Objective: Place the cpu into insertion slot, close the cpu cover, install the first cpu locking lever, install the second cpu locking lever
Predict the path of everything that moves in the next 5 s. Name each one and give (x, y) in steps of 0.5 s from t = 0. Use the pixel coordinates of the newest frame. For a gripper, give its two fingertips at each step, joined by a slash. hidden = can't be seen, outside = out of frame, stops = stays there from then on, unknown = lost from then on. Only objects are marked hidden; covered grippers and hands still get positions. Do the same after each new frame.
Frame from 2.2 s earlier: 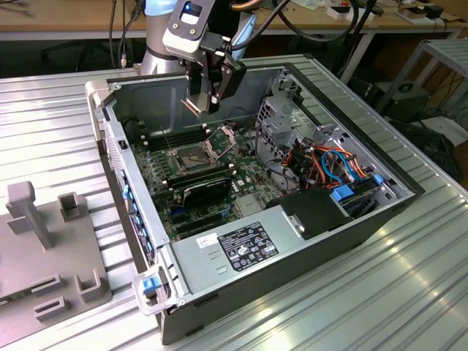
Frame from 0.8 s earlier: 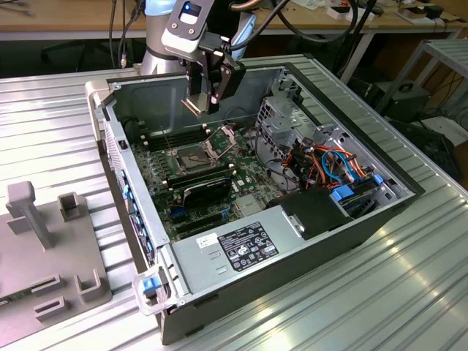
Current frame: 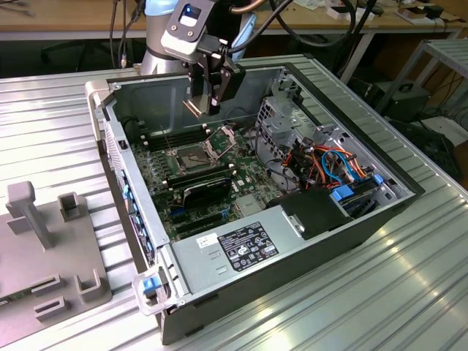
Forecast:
square silver CPU chip: (198, 105) (198, 105) (198, 105) (198, 105) (198, 106) (197, 107) (195, 108) (195, 110) (195, 115) (194, 118) (192, 120)
gripper: (213, 114)/(198, 99) (213, 115)/(198, 99) (213, 115)/(198, 99) (213, 115)/(198, 99) (211, 115)/(197, 100) (209, 116)/(196, 100) (209, 116)/(195, 101) (208, 119)/(195, 104) (207, 124)/(195, 108) (205, 126)/(194, 111) (204, 128)/(193, 113)

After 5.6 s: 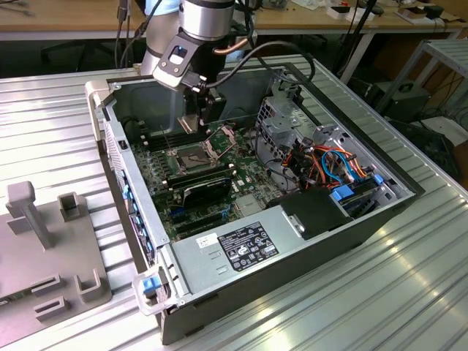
square silver CPU chip: (191, 123) (191, 127) (191, 130) (191, 134) (192, 137) stops
gripper: (202, 131)/(192, 116) (201, 135)/(192, 120) (200, 138)/(192, 124) (200, 143)/(191, 128) (199, 144)/(191, 129) stops

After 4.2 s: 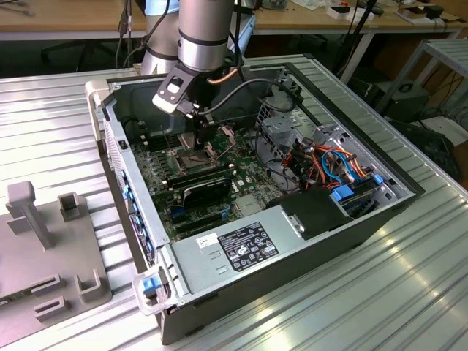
square silver CPU chip: (192, 140) (192, 140) (192, 140) (192, 141) (192, 142) (192, 144) (192, 146) (192, 147) (192, 150) stops
gripper: (199, 147)/(191, 132) (199, 147)/(191, 133) (199, 148)/(191, 133) (199, 148)/(191, 133) (198, 151)/(190, 136) (198, 151)/(190, 137) (198, 152)/(190, 138) (198, 155)/(190, 140) (198, 157)/(190, 142) (198, 159)/(191, 145) (198, 160)/(191, 146)

